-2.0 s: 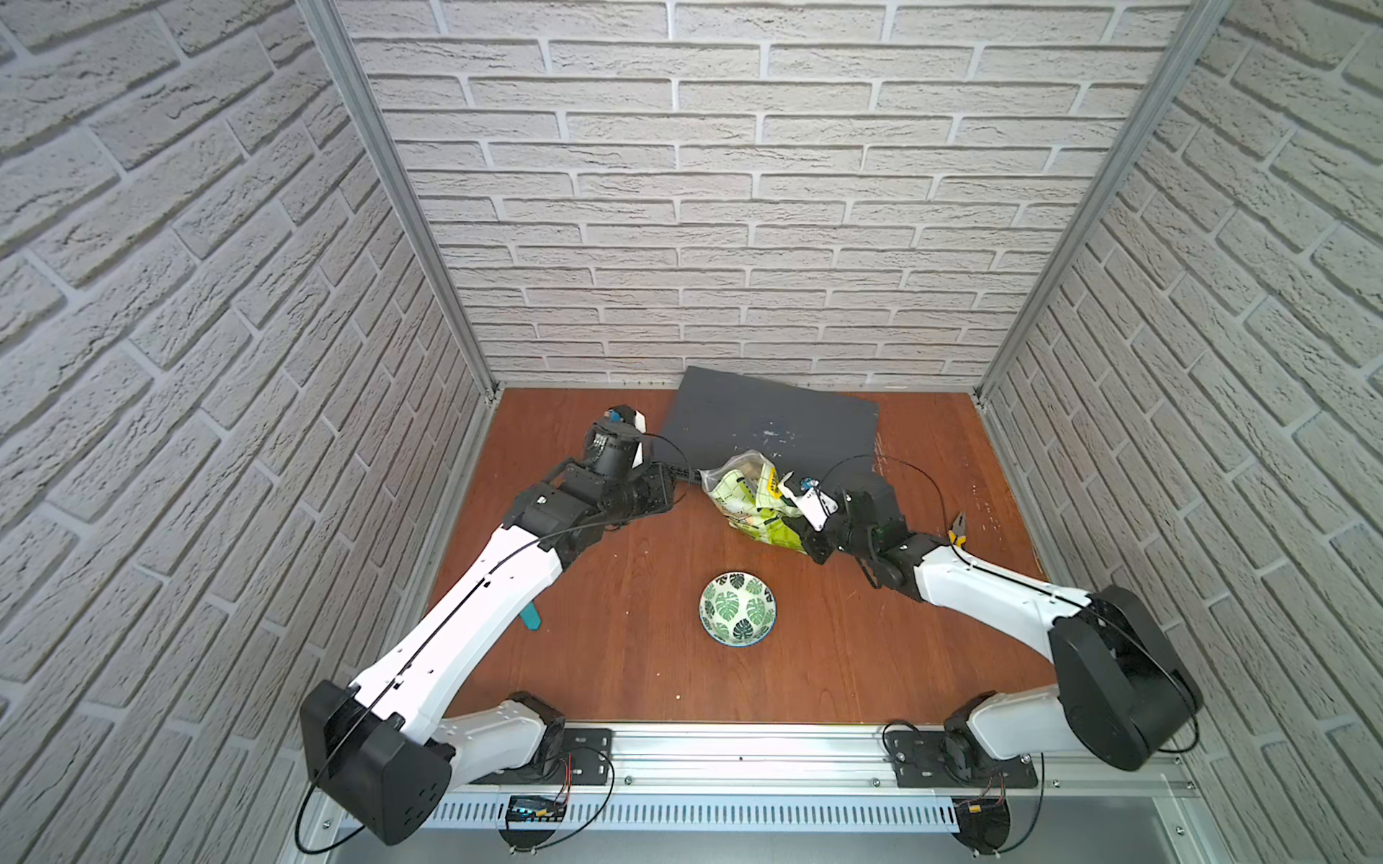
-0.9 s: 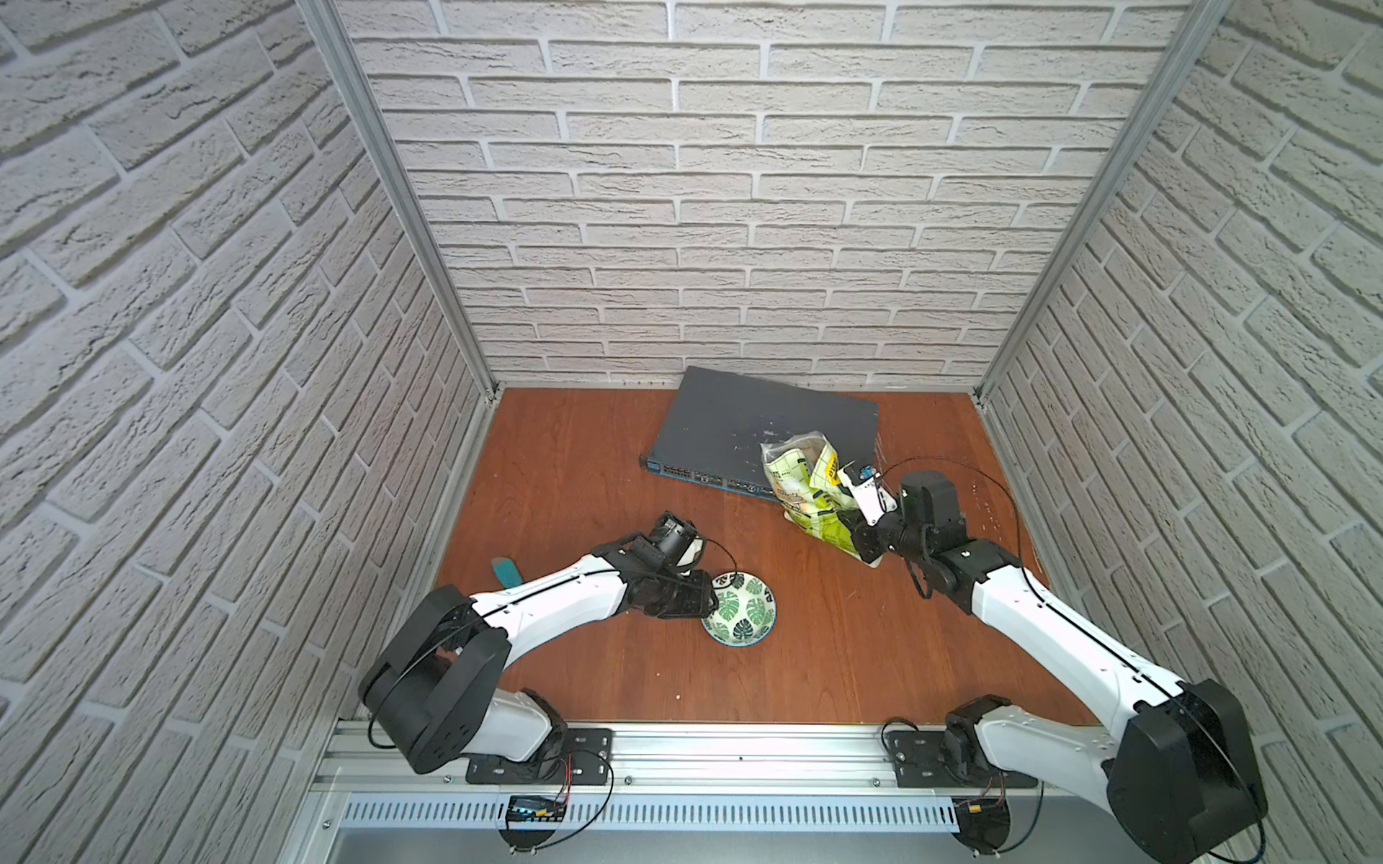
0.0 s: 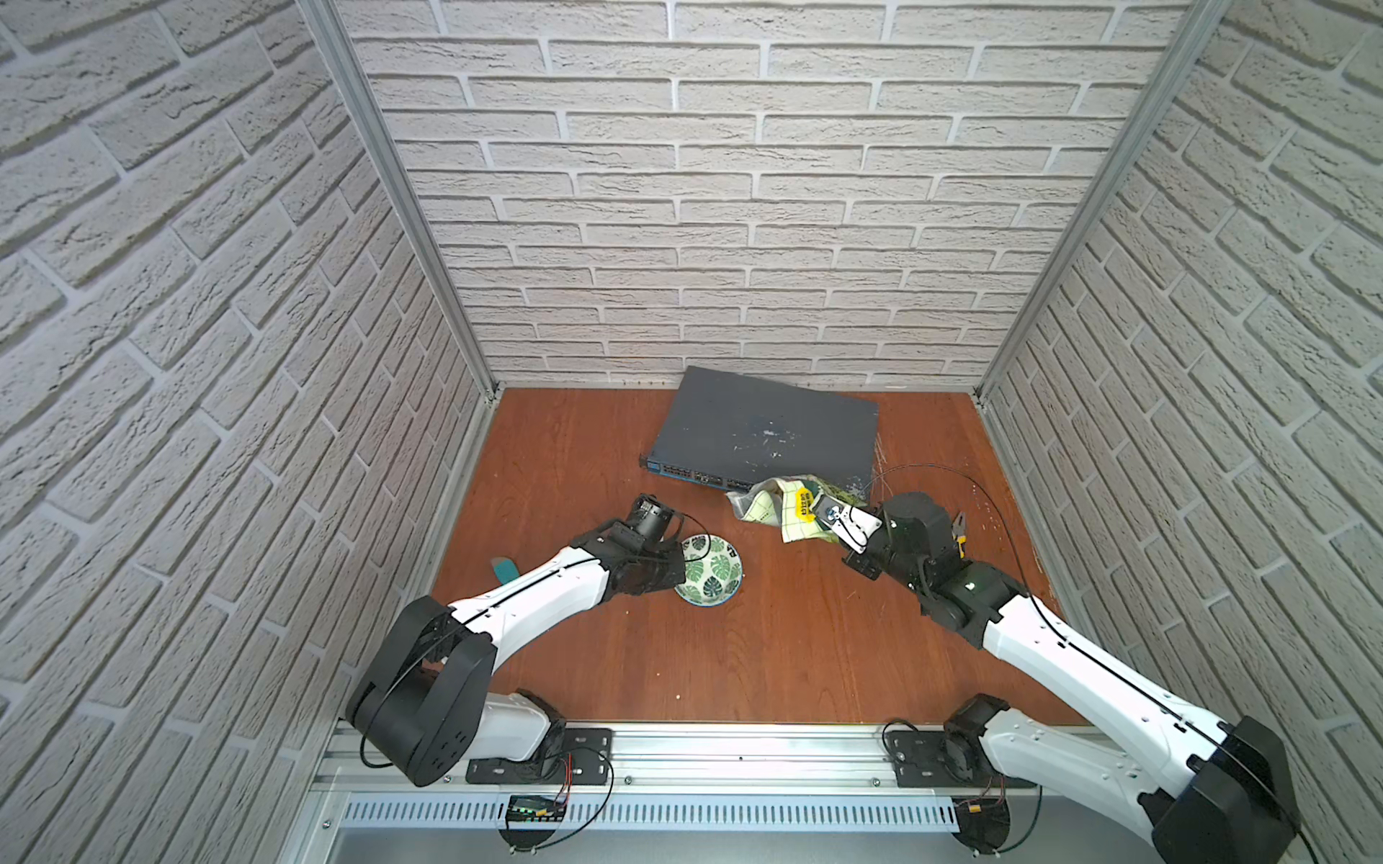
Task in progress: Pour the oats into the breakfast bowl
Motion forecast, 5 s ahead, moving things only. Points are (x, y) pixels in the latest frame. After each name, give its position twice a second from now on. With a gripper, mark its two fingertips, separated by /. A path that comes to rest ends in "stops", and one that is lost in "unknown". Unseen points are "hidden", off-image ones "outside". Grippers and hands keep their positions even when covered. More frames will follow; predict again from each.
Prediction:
green and yellow oats bag: (806, 510) (802, 516) (791, 499) (775, 492) (769, 485) stops
green leaf-patterned bowl: (707, 570) (713, 546) stops
left gripper: (683, 572)/(687, 564) (689, 553)/(694, 544) (670, 540)/(663, 523) (628, 542)/(620, 525) (620, 542)/(612, 525) stops
right gripper: (826, 525)/(832, 508) (810, 527)/(813, 508) (795, 514)/(789, 497) (779, 501)/(769, 490) (771, 494)/(761, 485) stops

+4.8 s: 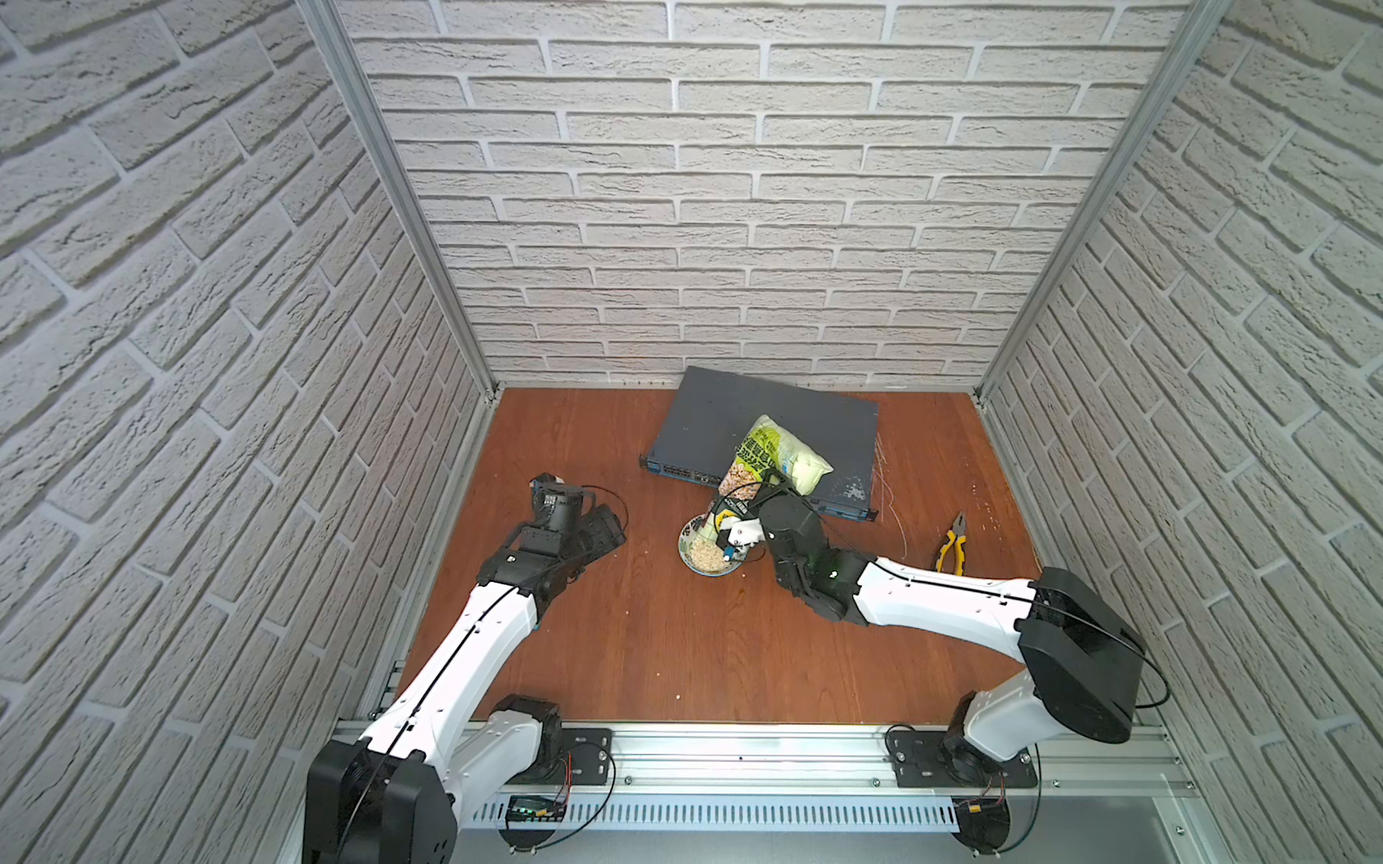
green and yellow oats bag: (767, 477) (767, 475) (763, 473) (755, 480) (760, 483) (783, 486) (807, 500) (821, 508) (820, 514) (810, 530) (806, 538)
left gripper: (625, 538)/(612, 516) (627, 534)/(609, 510) (625, 531)/(607, 508) (625, 531)/(607, 508) (625, 532)/(607, 509) (625, 534)/(607, 510) (625, 533)/(607, 508) (625, 530)/(607, 504) (623, 527)/(608, 499) (627, 522)/(618, 488) (635, 516)/(631, 477)
right gripper: (778, 486)/(765, 477) (778, 484)/(765, 475) (776, 484)/(763, 475) (768, 491)/(755, 483) (771, 494)/(758, 485) (794, 496)/(782, 486) (820, 506)/(813, 491) (839, 516)/(842, 499) (840, 530)/(850, 516) (826, 529)/(842, 515) (823, 514)/(845, 499)

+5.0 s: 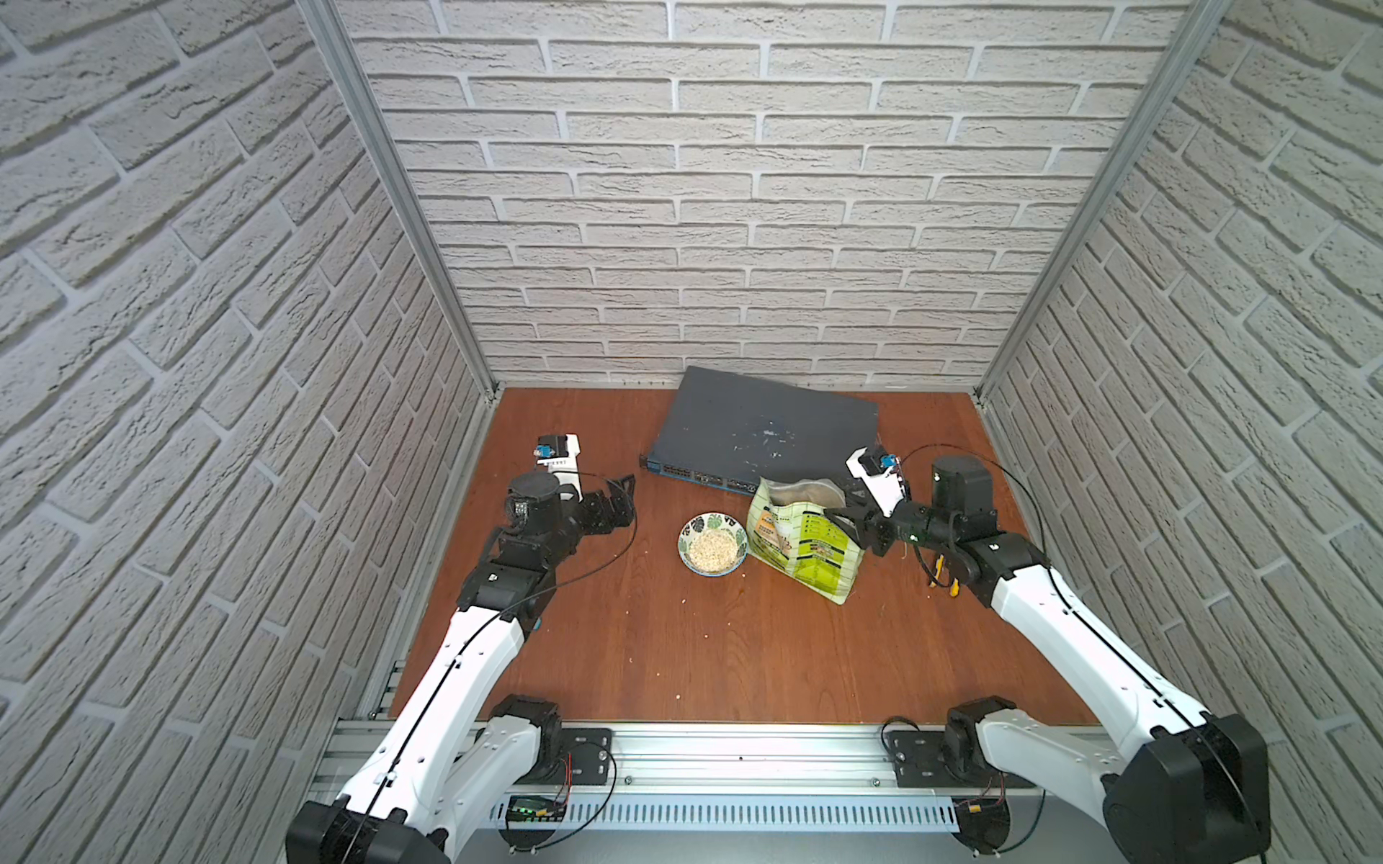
green and yellow oats bag: (806, 538) (805, 541) (797, 557) (787, 581) (783, 580) (772, 584) (762, 590) stops
left gripper: (635, 516)/(631, 477) (635, 527)/(643, 482) (668, 542)/(675, 509) (722, 559)/(720, 551) (724, 562)/(722, 555) (720, 566)/(717, 559) (712, 568)/(710, 562) (706, 572)/(704, 565) stops
right gripper: (823, 514)/(845, 499) (820, 522)/(826, 504) (811, 535)/(813, 519) (797, 551)/(804, 542) (802, 549)/(808, 542) (804, 550)/(810, 542) (786, 559)/(792, 549) (767, 562)/(774, 553) (759, 564)/(765, 556) (749, 565)/(755, 556) (733, 559)/(739, 551)

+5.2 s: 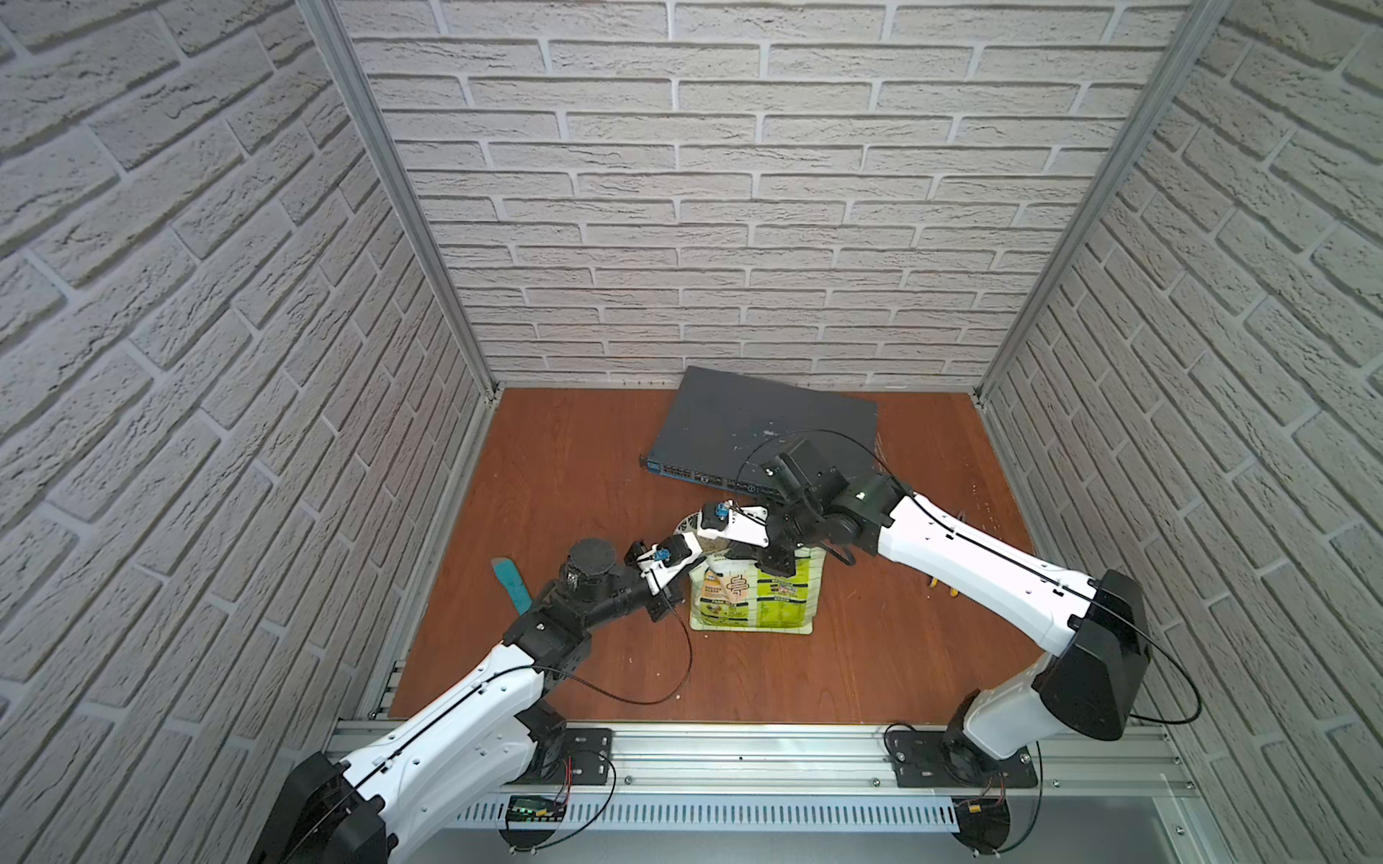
right gripper: (726, 555)/(733, 549) (740, 557)/(746, 550) (760, 556)/(767, 549) (789, 555)/(796, 546) (800, 553)/(806, 545) (800, 551)/(806, 544) (791, 553)/(798, 546) (751, 562)/(757, 553) (735, 563)/(741, 554) (742, 557)/(748, 550) (754, 554)/(761, 546)

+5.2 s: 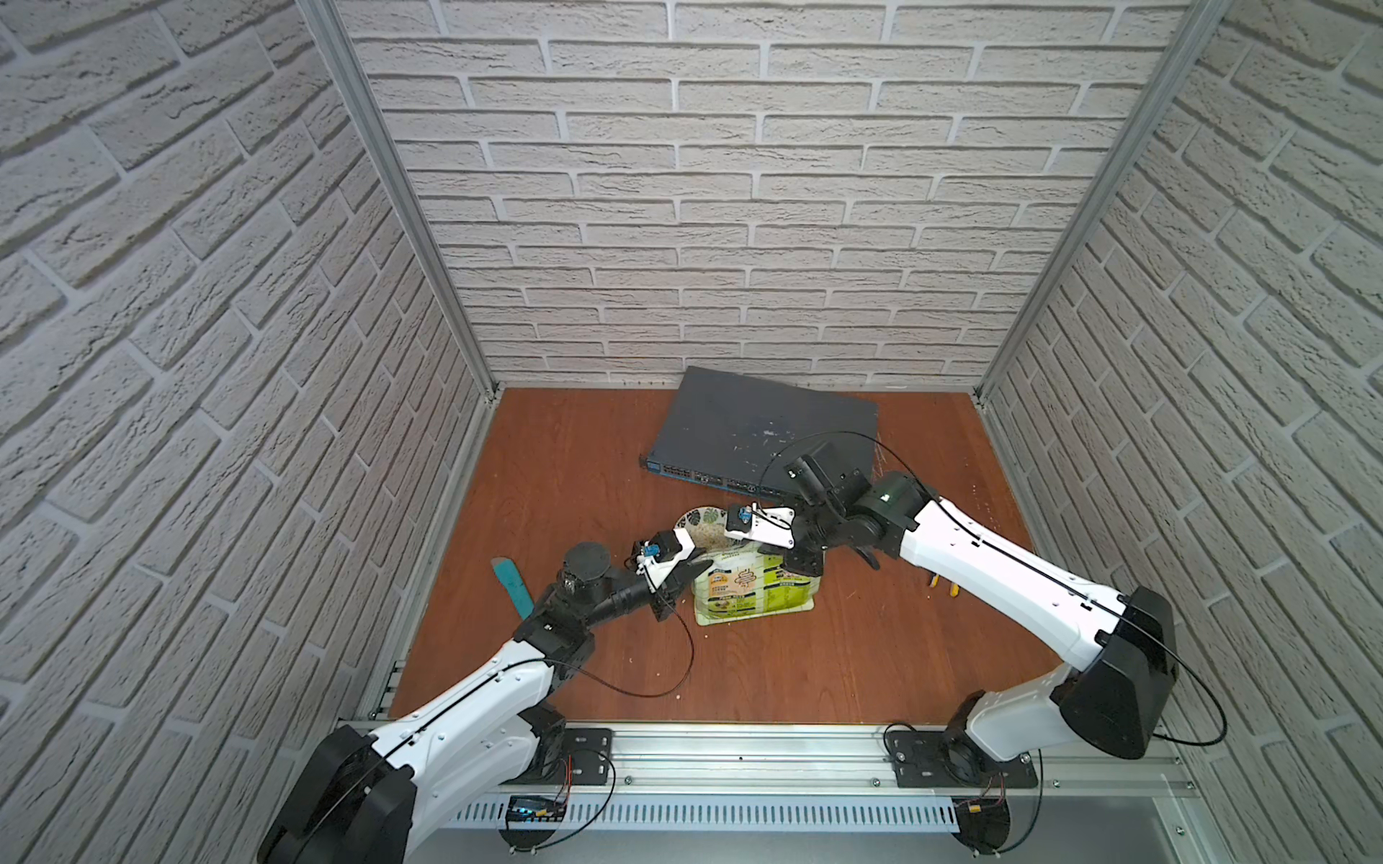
right gripper: (758, 553)/(765, 544) (761, 553)/(767, 544) (759, 551)/(766, 543) (748, 553)/(755, 544) (735, 554)/(742, 545) (738, 550)/(745, 542) (755, 542)/(762, 535) (776, 531)/(782, 525) (784, 532)/(791, 526) (795, 534)/(802, 527) (809, 533)/(816, 524)

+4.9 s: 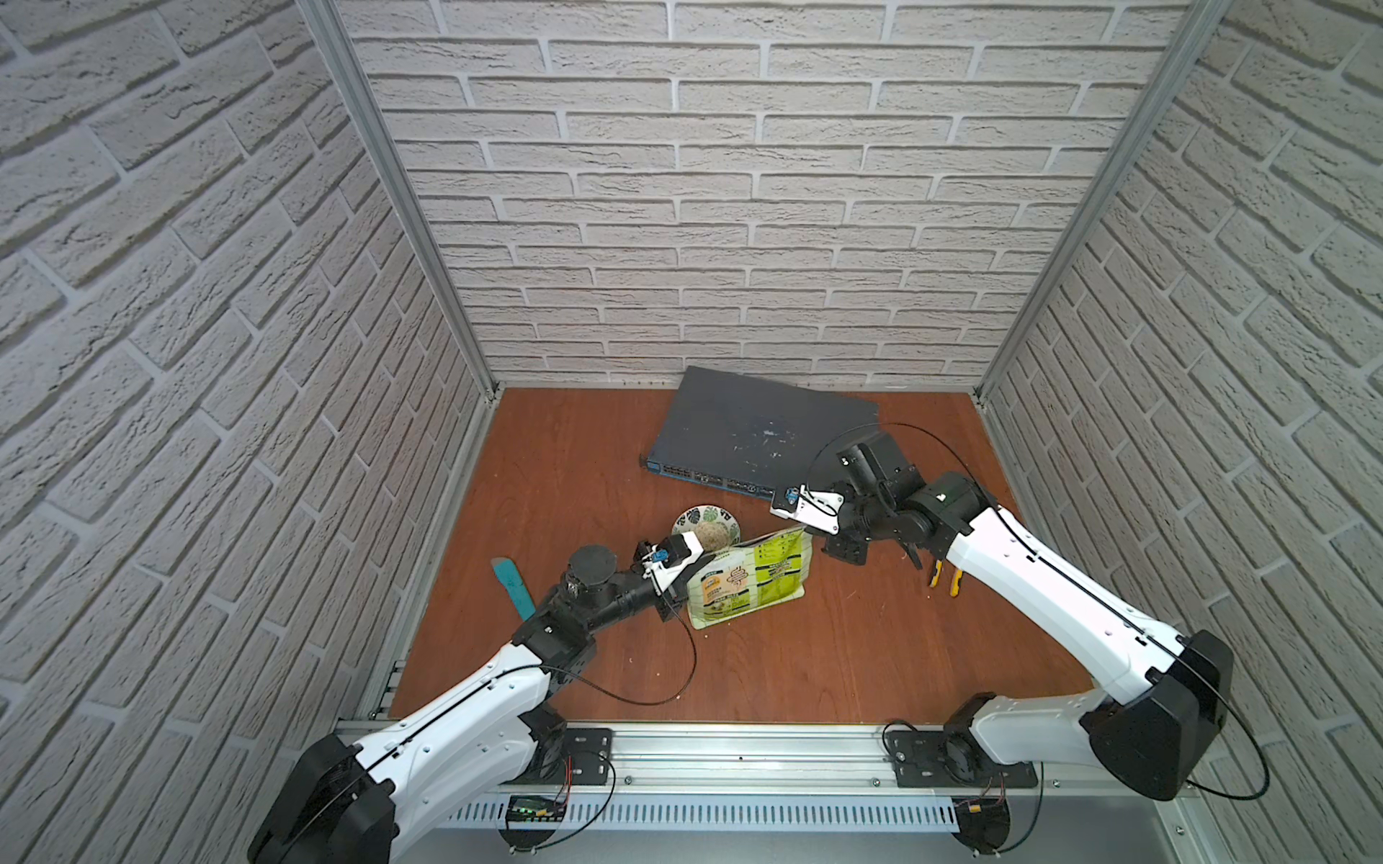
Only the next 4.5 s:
green and yellow oats bag: (750, 575) (776, 569) stops
left gripper: (713, 557)/(711, 551) (740, 543)/(738, 536) (754, 537)/(752, 530) (750, 541)/(748, 534) (742, 546)/(740, 540) stops
right gripper: (804, 534)/(810, 525) (834, 535)/(841, 526) (819, 541)/(826, 531) (791, 543)/(797, 533) (786, 539)/(793, 532) (780, 536)/(786, 528) (784, 535)/(791, 527) stops

